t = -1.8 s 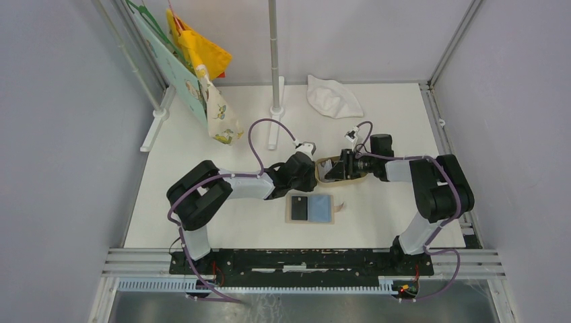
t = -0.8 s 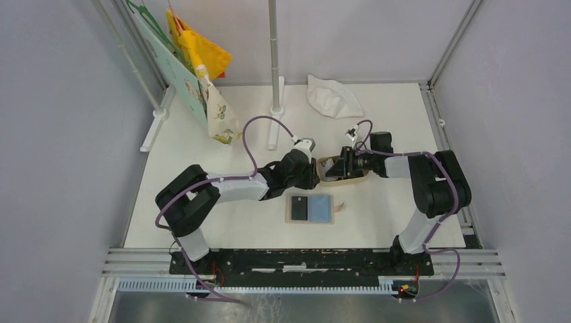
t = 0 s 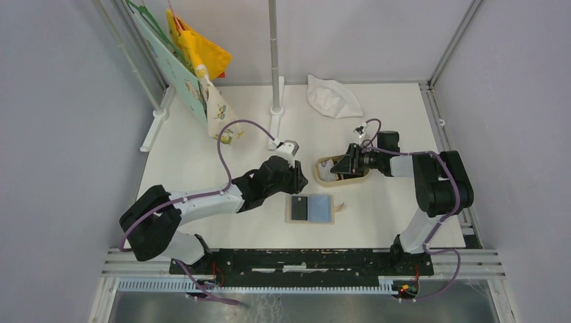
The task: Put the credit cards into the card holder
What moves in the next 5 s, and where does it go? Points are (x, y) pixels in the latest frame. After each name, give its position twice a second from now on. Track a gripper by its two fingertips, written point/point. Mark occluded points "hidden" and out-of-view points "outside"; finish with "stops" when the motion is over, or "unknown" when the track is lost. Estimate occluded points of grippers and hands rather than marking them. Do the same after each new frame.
gold credit card with black stripe: (344, 167) hidden hidden (344, 167) (344, 167) (342, 167) (338, 167) (332, 166) (325, 168) (315, 181) (313, 187)
robot's left gripper: (301, 179)/(306, 181) (302, 182)/(307, 183) (301, 185)/(307, 186) (300, 186)/(305, 188) (300, 185)/(305, 187) (300, 184)/(305, 186) (298, 184)/(304, 186) (295, 180)/(311, 187) (293, 176)/(305, 188) (292, 171)/(301, 179) (303, 179)/(306, 184)
robot's right gripper: (331, 170)/(334, 171) (322, 175)/(326, 175) (325, 173)/(328, 173) (332, 169)/(334, 170) (334, 169)/(335, 169) (335, 168)/(336, 168) (342, 166)/(342, 166) (351, 156)/(351, 156) (328, 168)/(328, 168) (319, 181)/(319, 181) (317, 187)/(317, 187)

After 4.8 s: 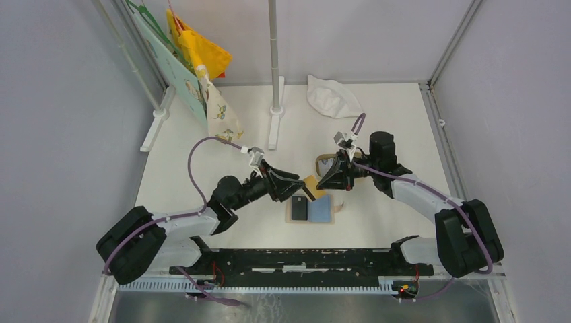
gold credit card with black stripe: (313, 187) (312, 186) (305, 191) (299, 198) (298, 200) (301, 205) (302, 203) (304, 204) stops
robot's left gripper: (299, 176)/(304, 182) (307, 185)/(307, 185) (299, 186)/(299, 186) (294, 196)/(294, 196) (294, 196)/(294, 196) (297, 201)/(297, 201) (296, 199)/(296, 199) (300, 200)/(300, 200) (303, 200)/(303, 200) (301, 203)/(301, 203) (297, 204)/(297, 204)
robot's right gripper: (317, 186)/(317, 186) (317, 187)/(317, 187) (324, 188)/(323, 166) (339, 215)/(333, 203) (341, 206)/(339, 202) (343, 195)/(340, 187) (333, 207)/(331, 198) (337, 205)/(335, 196) (338, 203)/(336, 194) (336, 203)/(333, 195) (333, 205)/(330, 197)

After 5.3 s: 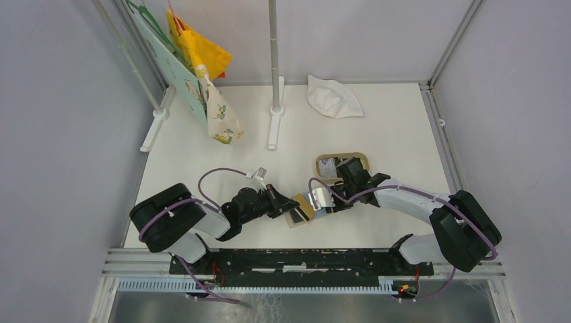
gold credit card with black stripe: (302, 207) (302, 208) (300, 208) (300, 208) (302, 209) (305, 208) (308, 207) (311, 207) stops

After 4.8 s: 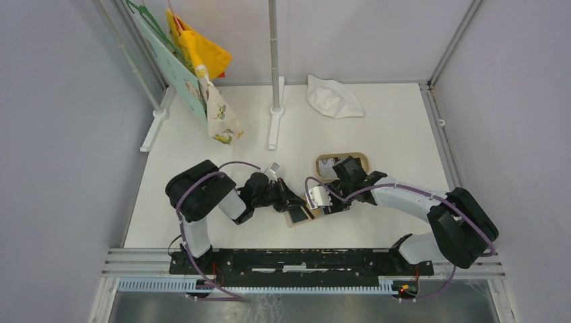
robot's left gripper: (305, 203)/(305, 203) (306, 203)/(306, 202) (308, 202)/(308, 202) (308, 202)/(308, 202) (309, 202)/(309, 201) (309, 201)/(310, 200) (309, 201)/(310, 200) (306, 195)/(309, 194) (287, 177)/(295, 179) (275, 188)/(288, 191) (282, 195)/(287, 196)
robot's right gripper: (330, 207)/(327, 195) (332, 213)/(328, 199) (312, 212)/(312, 212) (302, 211)/(302, 211) (302, 211)/(302, 211) (306, 204)/(306, 204) (310, 202)/(310, 202) (316, 205)/(315, 201) (323, 197)/(323, 189) (323, 201)/(326, 193) (324, 198)/(327, 193)

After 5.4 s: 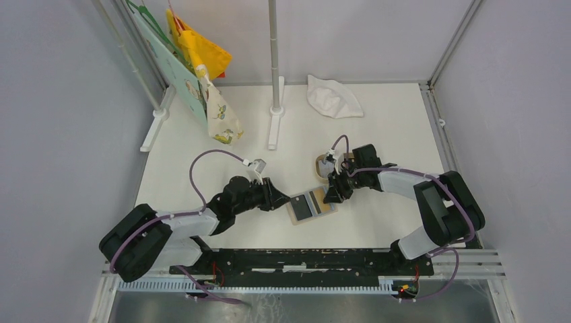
robot's left gripper: (287, 198)/(290, 198) (290, 204)/(292, 204) (300, 204)/(301, 204) (309, 203)/(310, 203) stops

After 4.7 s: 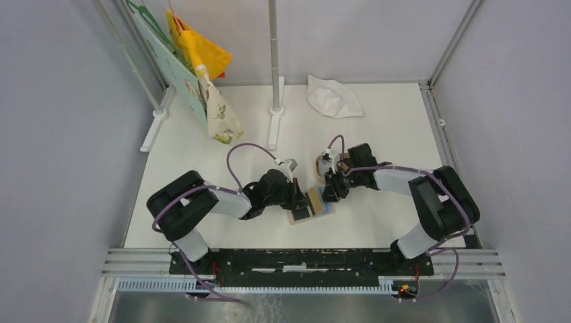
gold credit card with black stripe: (315, 201) (312, 201) (308, 202) (300, 209) stops
robot's left gripper: (309, 202)/(309, 202) (308, 200)/(308, 200) (297, 196)/(302, 197) (291, 195)/(294, 195) (299, 205)/(299, 205) (304, 200)/(306, 201) (286, 178)/(300, 186) (288, 192)/(302, 198) (293, 196)/(304, 201) (299, 195)/(309, 200) (302, 187)/(314, 191)
robot's right gripper: (320, 200)/(322, 197) (318, 202)/(322, 195) (313, 206)/(318, 193) (311, 207)/(316, 191) (321, 194)/(325, 176) (332, 170)/(342, 149) (332, 167)/(343, 156) (332, 170)/(341, 165) (328, 170)/(336, 168) stops

